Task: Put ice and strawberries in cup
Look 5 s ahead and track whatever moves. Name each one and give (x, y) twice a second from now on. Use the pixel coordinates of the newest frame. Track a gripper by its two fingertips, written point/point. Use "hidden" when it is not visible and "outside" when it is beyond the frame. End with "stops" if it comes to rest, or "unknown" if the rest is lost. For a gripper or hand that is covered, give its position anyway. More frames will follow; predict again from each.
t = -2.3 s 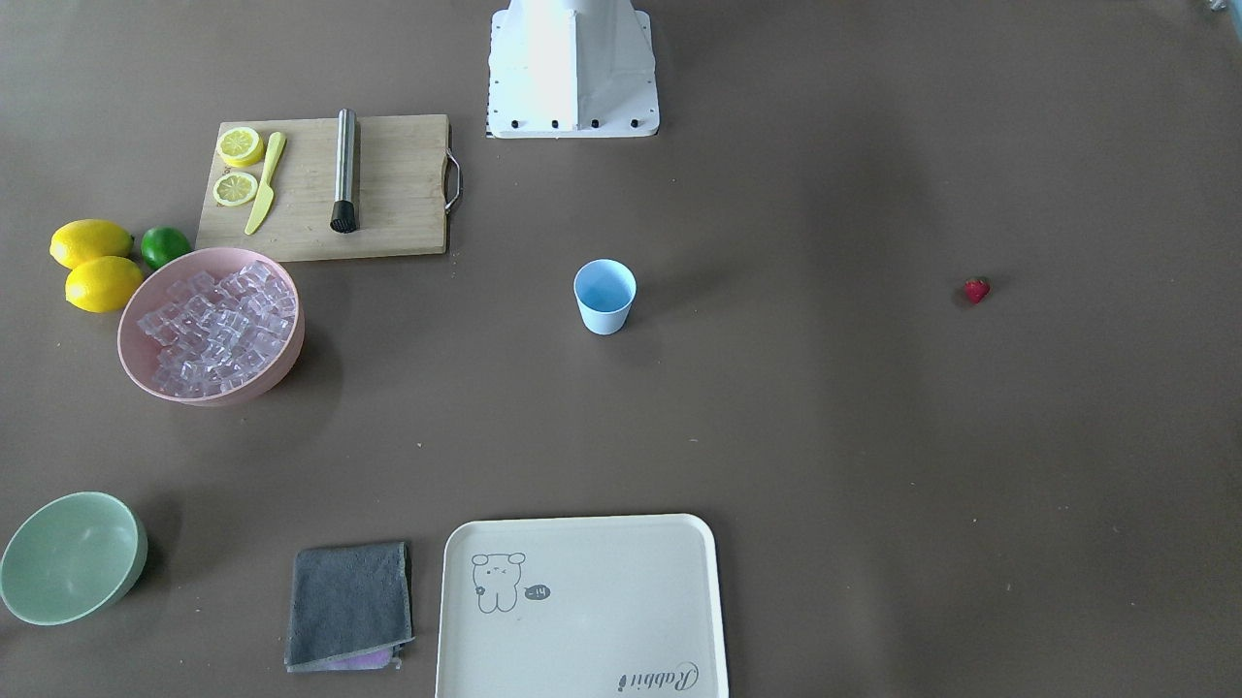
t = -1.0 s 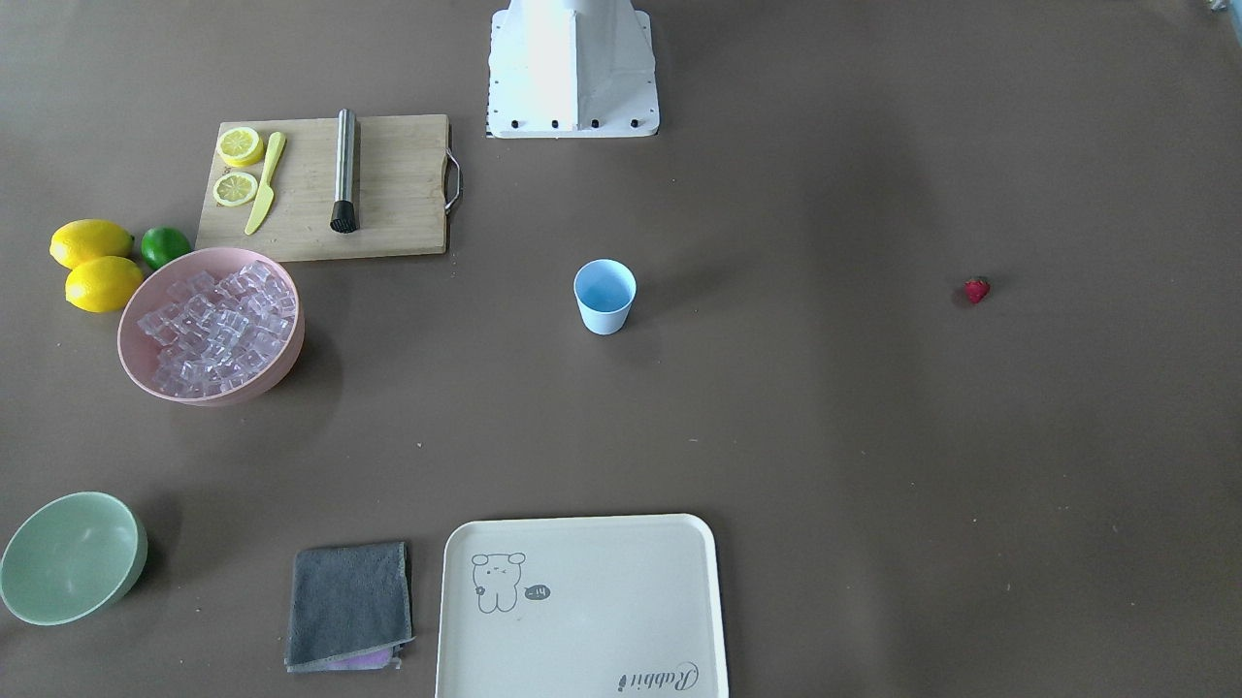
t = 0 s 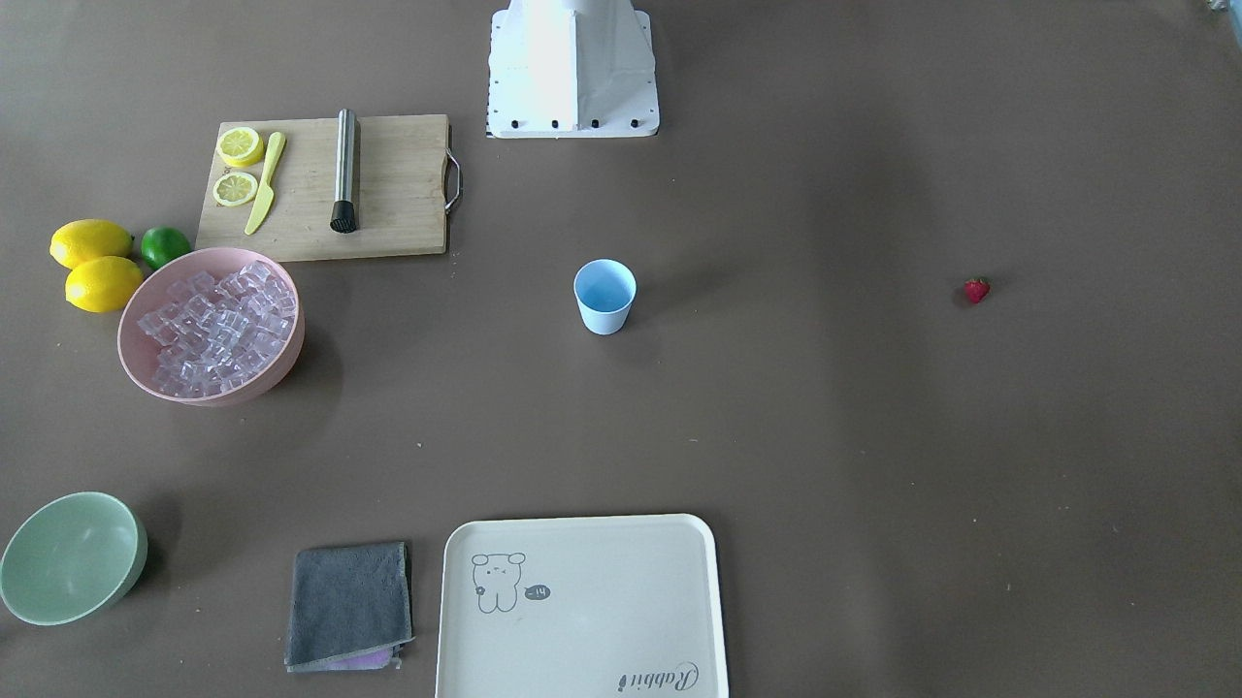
robot's left gripper: outside outside outside outside outside outside outside outside outside/(1240, 273) stops
robot's right gripper: outside outside outside outside outside outside outside outside outside (79, 313)/outside (193, 305)/(115, 320)

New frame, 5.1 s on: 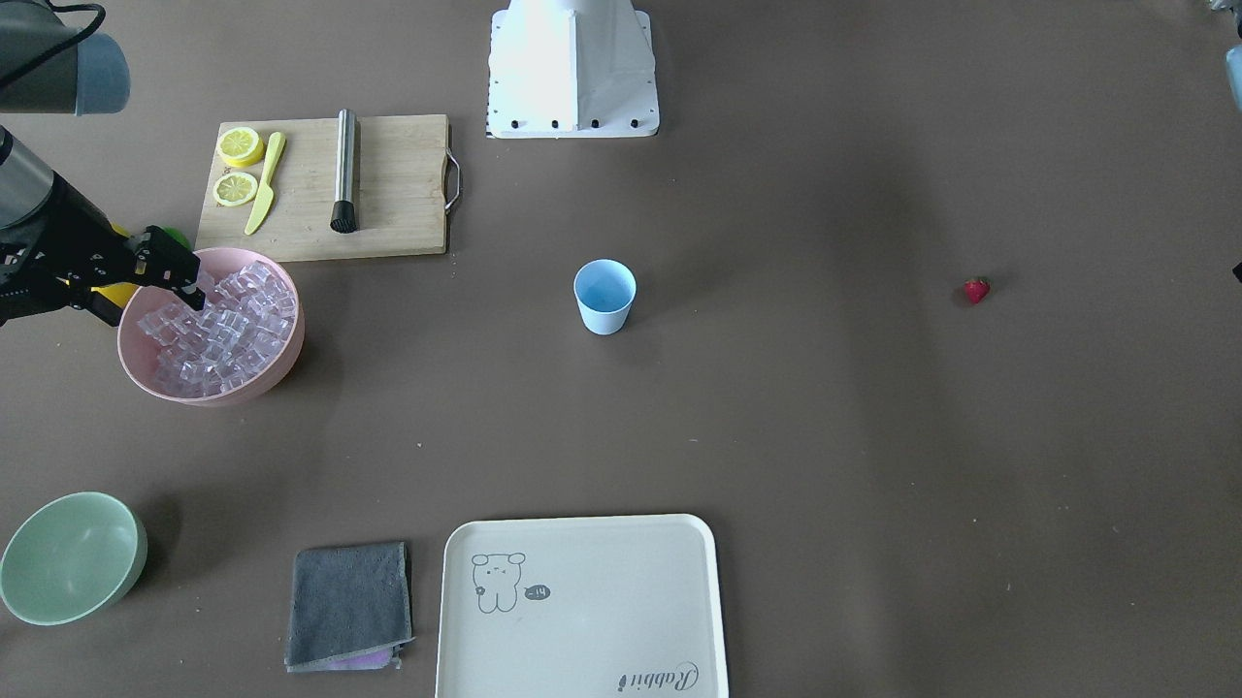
clear ice cube: (229, 343) (229, 343) (229, 343) (229, 343) (229, 343) (229, 343) (229, 343) (223, 342) (215, 330) (259, 310) (348, 288)
robot's right gripper: (200, 305)/(123, 320) (256, 311)/(183, 321) (260, 320)/(196, 327) (268, 320)/(199, 328) (265, 322)/(192, 329) (267, 336)/(194, 341) (264, 339)/(205, 344) (240, 344)/(218, 345) (226, 337)/(204, 339) (258, 314)/(235, 316) (348, 296)/(325, 300)

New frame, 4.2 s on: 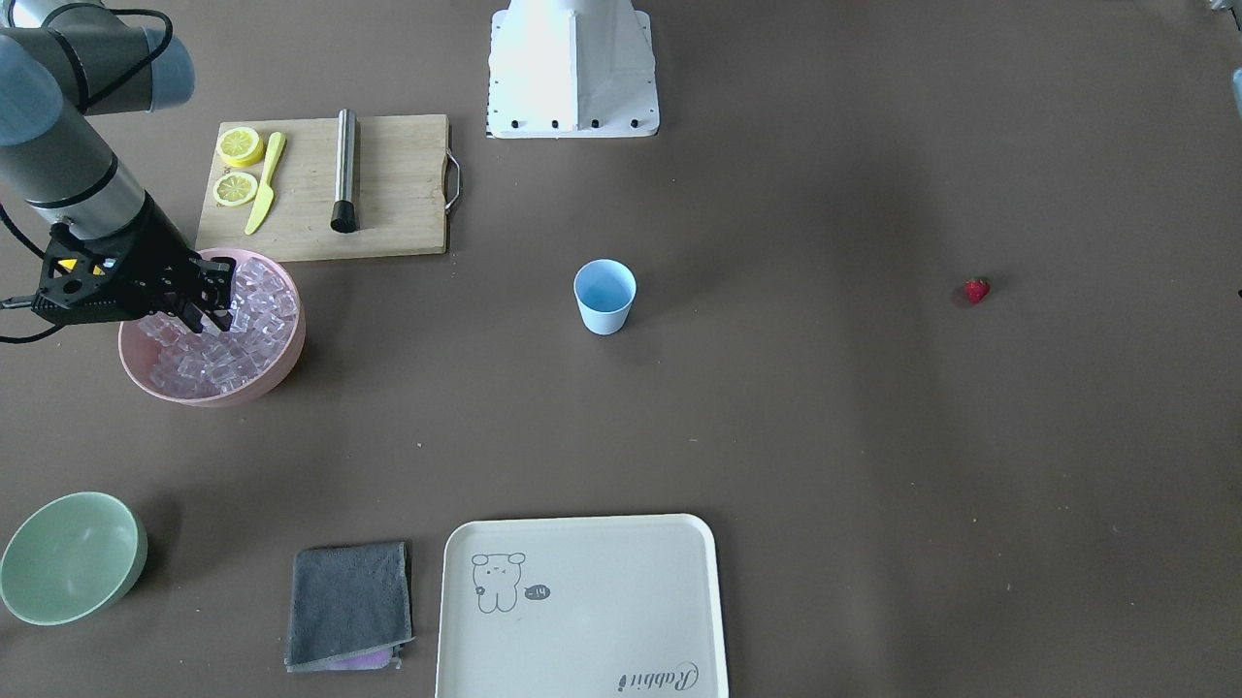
clear ice cube: (212, 322) (300, 300) (389, 278) (462, 271) (532, 268) (596, 266) hidden hidden hidden hidden hidden
robot's right gripper: (229, 325)/(207, 327) (296, 307)/(274, 310) (402, 282)/(379, 287) (509, 258)/(487, 263) (584, 253)/(563, 259) (609, 271)/(588, 277) (610, 278)/(590, 283) (638, 263)/(576, 277) (590, 274)/(516, 283) (440, 294)/(362, 301) (330, 297)/(251, 301)

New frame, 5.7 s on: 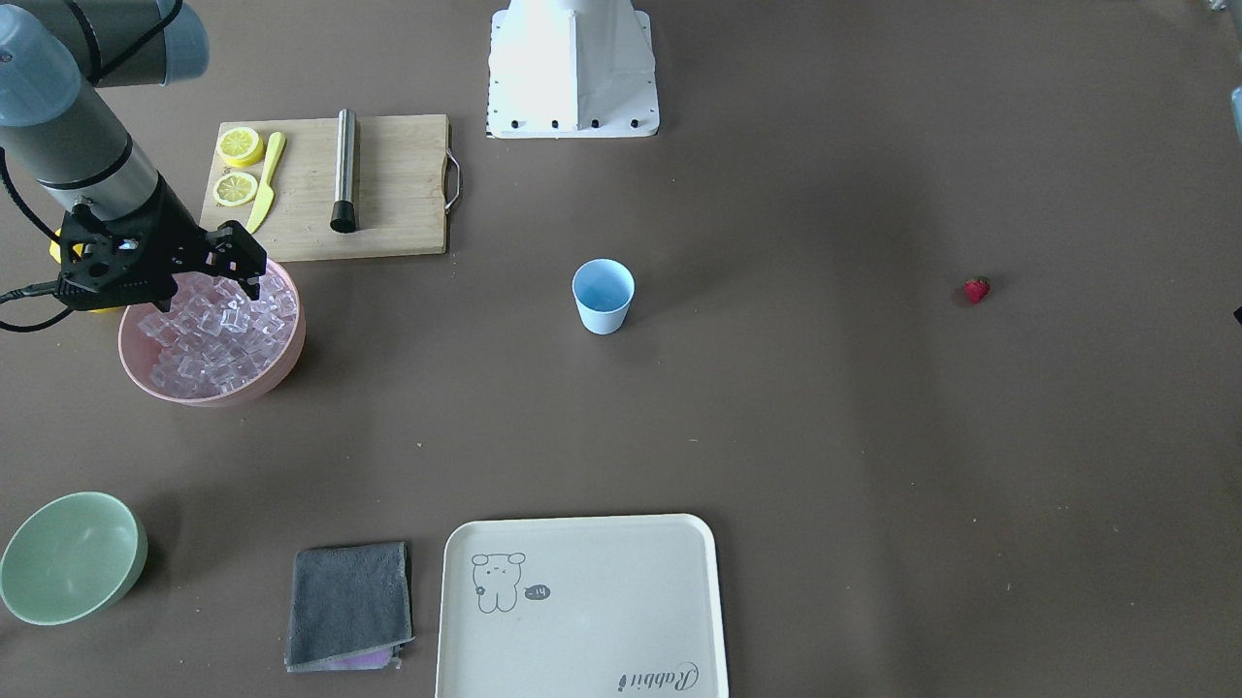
clear ice cube: (235, 322) (235, 322) (235, 322) (239, 322) (239, 324) (239, 326) (239, 328) (241, 328) (244, 328) (343, 311) (464, 290)
robot's left gripper: outside/(1238, 321) outside/(1236, 321) outside/(1236, 325) outside/(1237, 328) outside/(1238, 331) outside/(1233, 332) outside/(1225, 338) outside/(1228, 357) outside/(1230, 368) outside/(1230, 371) outside/(1233, 380)
robot's right gripper: (256, 295)/(174, 306) (253, 313)/(173, 324) (260, 317)/(182, 328) (266, 312)/(189, 324) (269, 313)/(193, 324) (267, 318)/(192, 329) (252, 326)/(211, 332) (242, 331)/(200, 337) (260, 333)/(216, 341) (381, 303)/(339, 313) (514, 269)/(474, 278)

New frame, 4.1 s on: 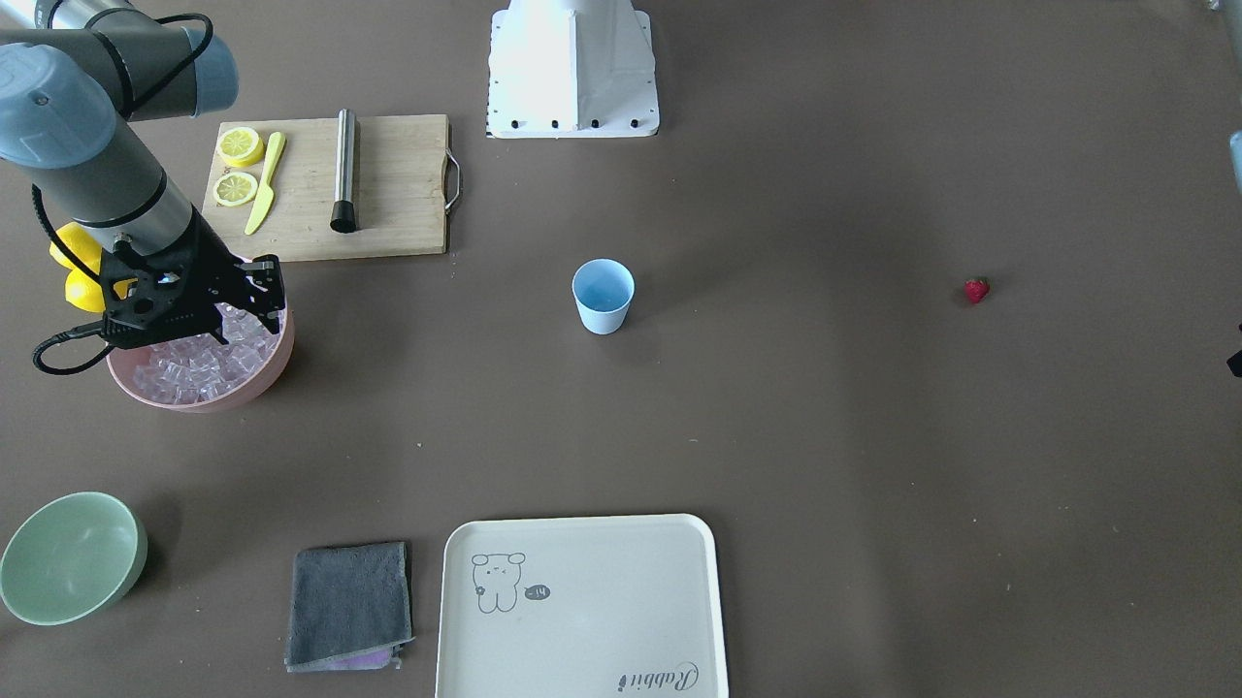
clear ice cube: (245, 328) (366, 307) (488, 286) (579, 274) (589, 284) (599, 294) stops
robot's left gripper: outside/(1230, 369) outside/(1230, 372) outside/(1233, 381) outside/(1233, 382) outside/(1234, 386) outside/(1234, 390) outside/(1225, 395) (1176, 381)/(1112, 373) (1071, 302)/(1010, 294) (1030, 292)/(968, 285) (1015, 290)/(954, 284)
robot's right gripper: (274, 329)/(230, 338) (413, 295)/(371, 305) (535, 267)/(495, 275) (609, 281)/(572, 288) (624, 280)/(586, 287) (636, 274)/(573, 284) (612, 278)/(538, 286) (494, 307)/(419, 313) (421, 315)/(344, 318) (394, 311)/(318, 315) (392, 311)/(316, 316)

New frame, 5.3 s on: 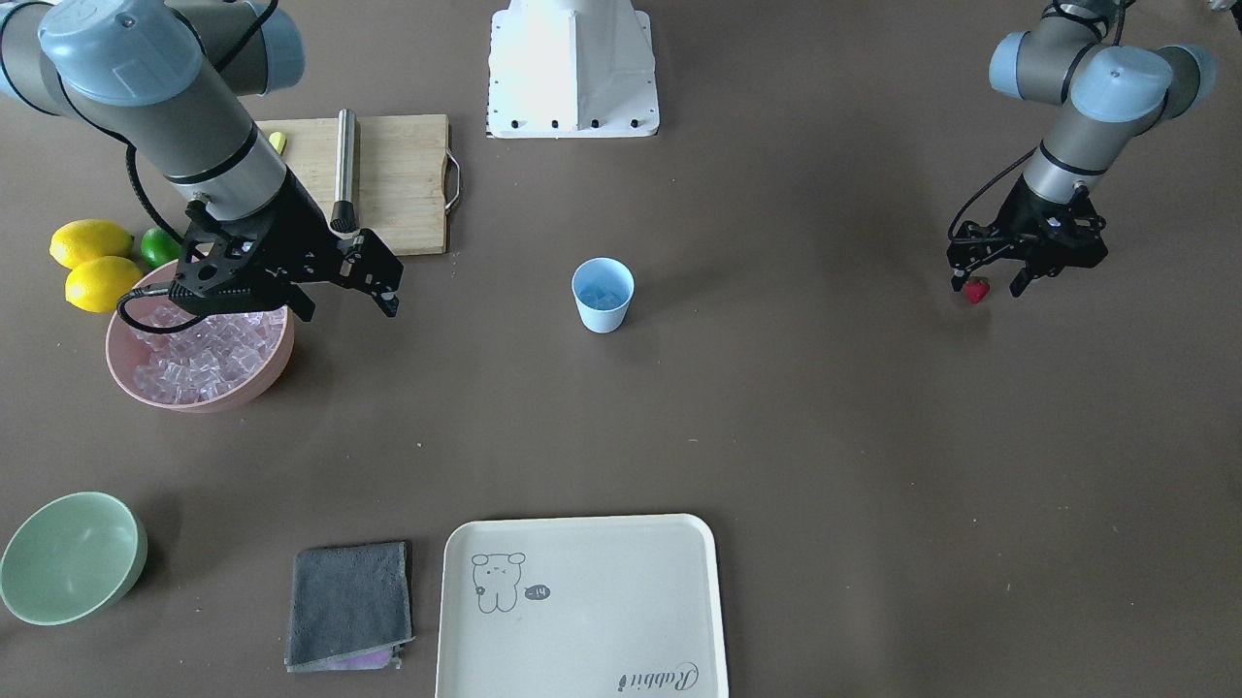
red strawberry: (974, 291) (976, 292) (970, 288) (962, 281) (887, 271) (733, 257) (659, 266) (603, 280) (596, 280) (602, 289) (609, 300)
robot's left gripper: (1011, 290)/(954, 285) (1002, 292)/(960, 288) (984, 292)/(965, 289) (989, 284)/(970, 281) (915, 272)/(893, 268) (745, 259)/(723, 257) (637, 252)/(615, 250) (610, 282)/(589, 280) (610, 281)/(589, 279) (619, 282)/(591, 280) (654, 277)/(584, 268)
robot's right gripper: (392, 312)/(315, 316) (393, 314)/(316, 318) (393, 315)/(317, 319) (392, 315)/(315, 319) (383, 316)/(306, 320) (372, 319)/(296, 321) (370, 320)/(293, 321) (371, 320)/(294, 321) (371, 320)/(294, 321) (371, 320)/(294, 321) (351, 325)/(273, 326)

